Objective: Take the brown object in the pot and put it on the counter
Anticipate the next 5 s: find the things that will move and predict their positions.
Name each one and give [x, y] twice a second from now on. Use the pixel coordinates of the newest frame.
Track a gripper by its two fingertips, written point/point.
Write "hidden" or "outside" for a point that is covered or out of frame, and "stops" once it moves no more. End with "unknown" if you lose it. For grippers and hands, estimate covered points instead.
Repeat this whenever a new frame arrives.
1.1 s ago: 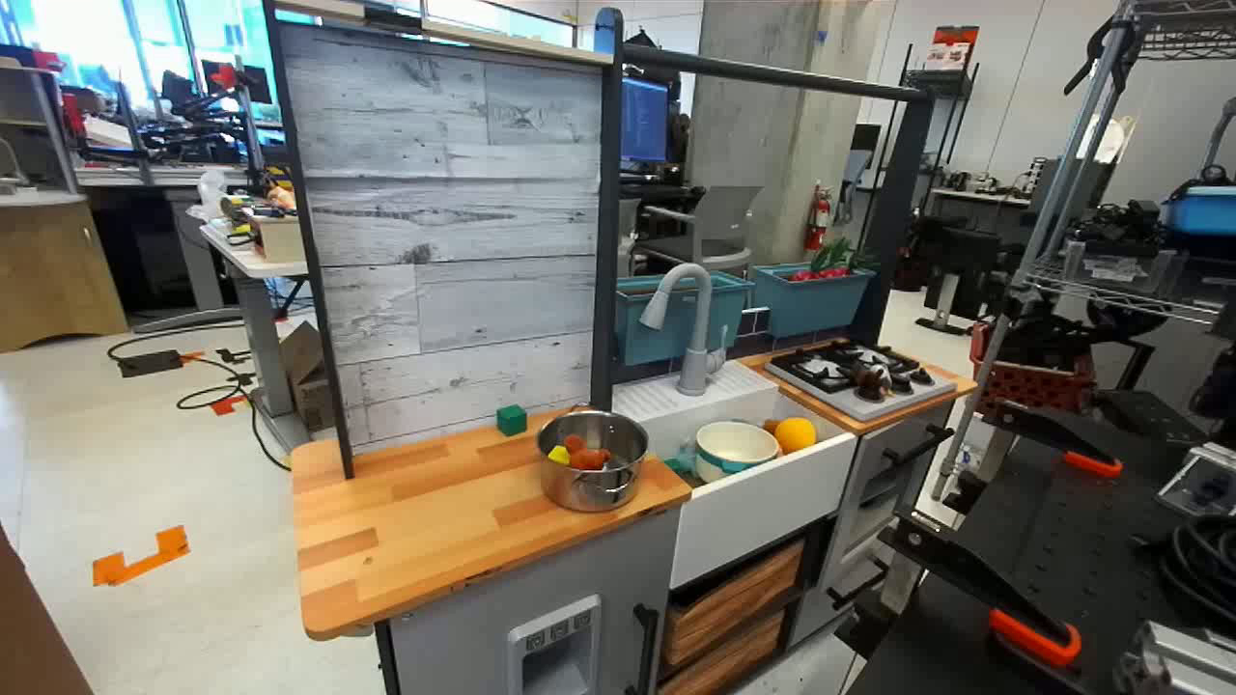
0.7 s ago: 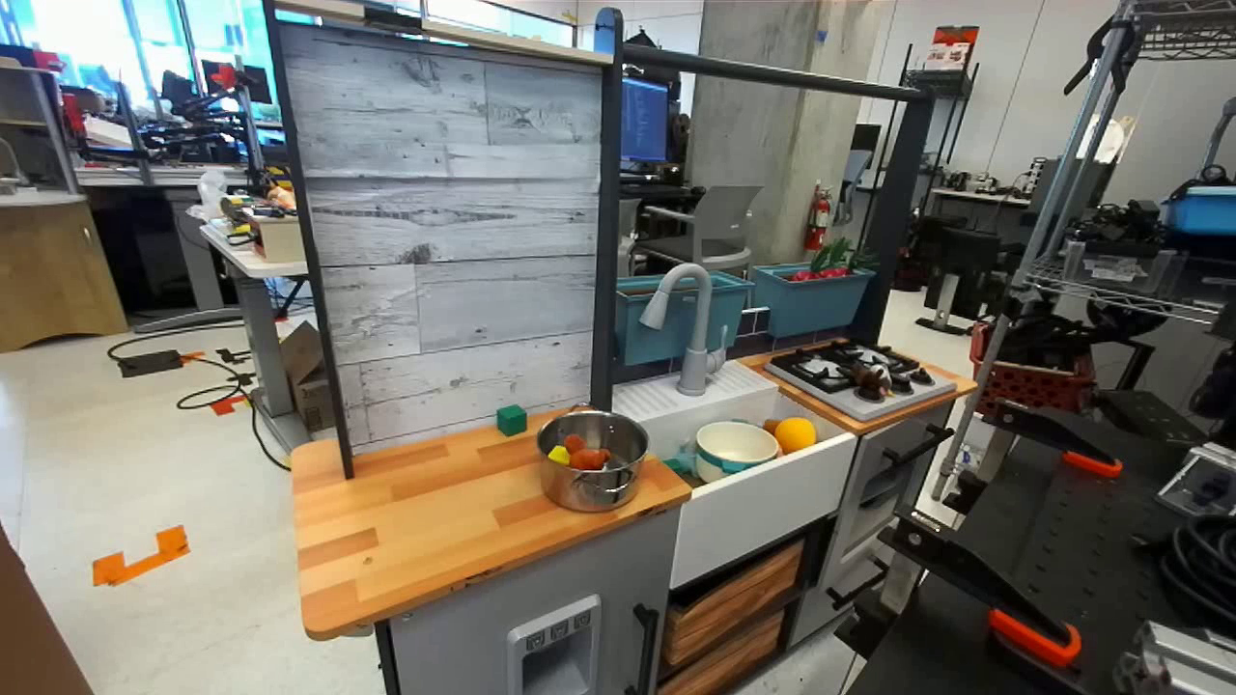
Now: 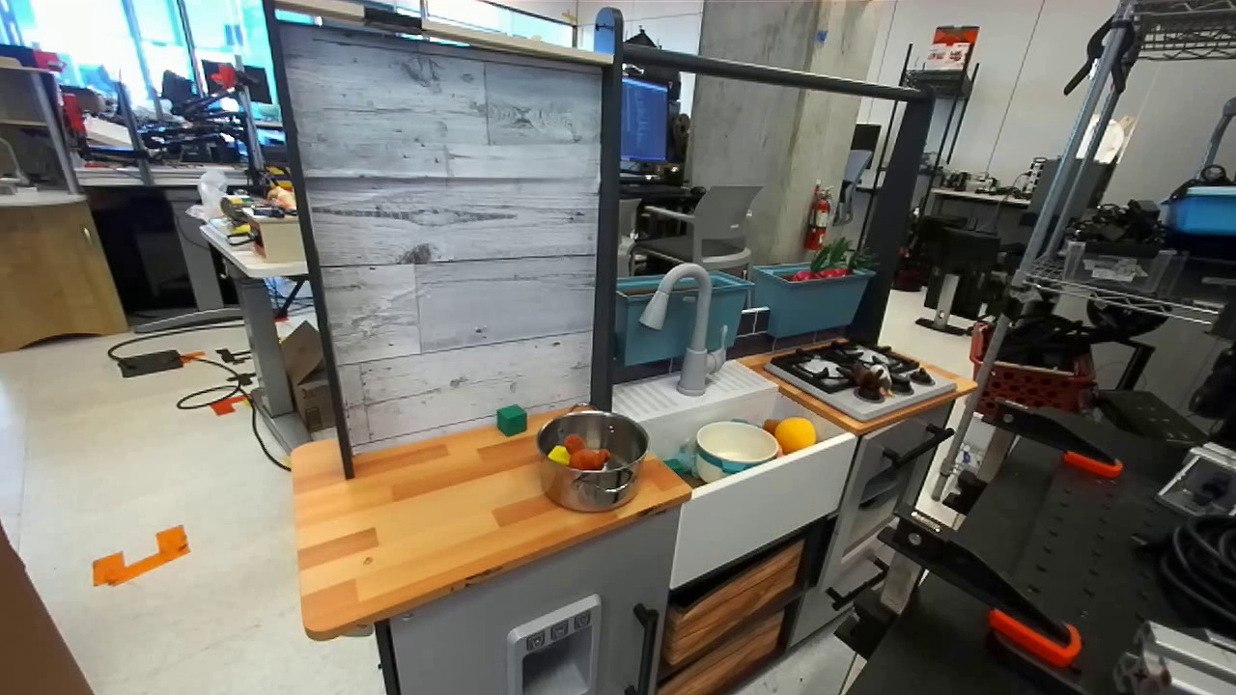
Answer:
gripper: outside [854, 158]/[810, 134] [788, 244]/[738, 236] [731, 307]/[669, 311] [680, 330]/[611, 334] [670, 373]/[603, 381] [654, 388]/[588, 397] [637, 418]/[569, 430] [628, 457]/[561, 473] [606, 458]/[574, 465] [585, 444]/[581, 445]

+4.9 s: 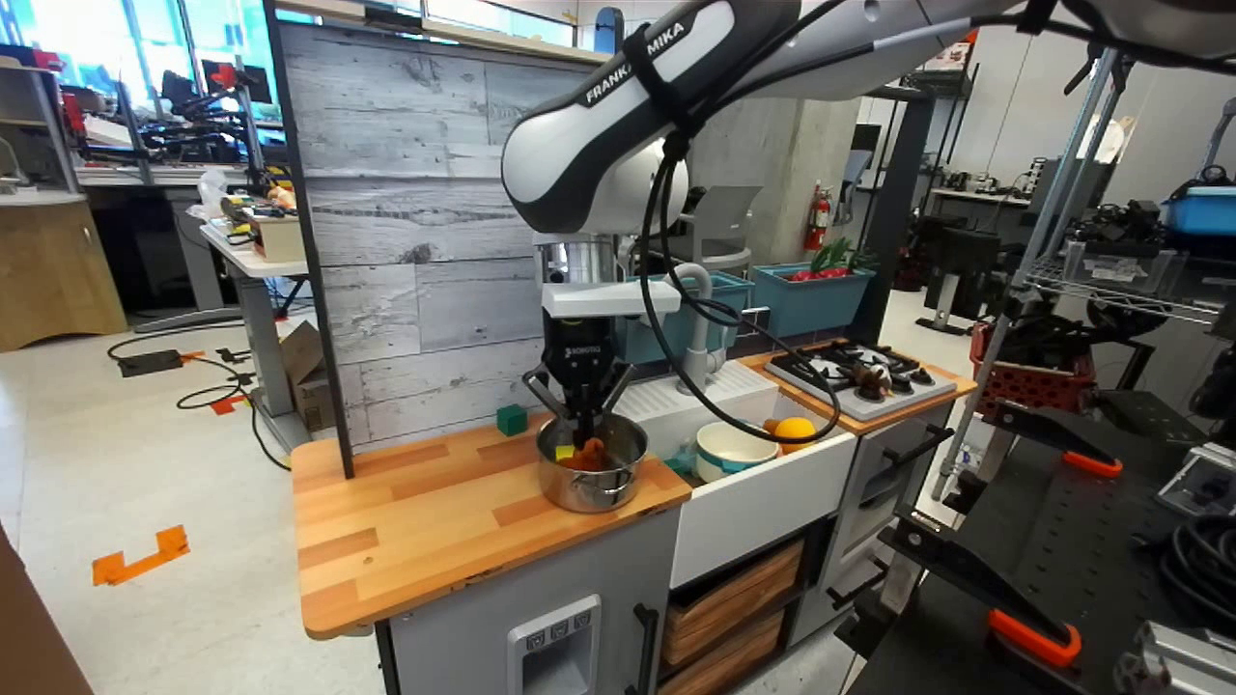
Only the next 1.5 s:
brown plush toy: [587, 454] [557, 408] [526, 382] [506, 386]
gripper: [586, 447]/[582, 448] [568, 400]/[564, 400] [537, 353]/[533, 353] [515, 381]/[510, 381]

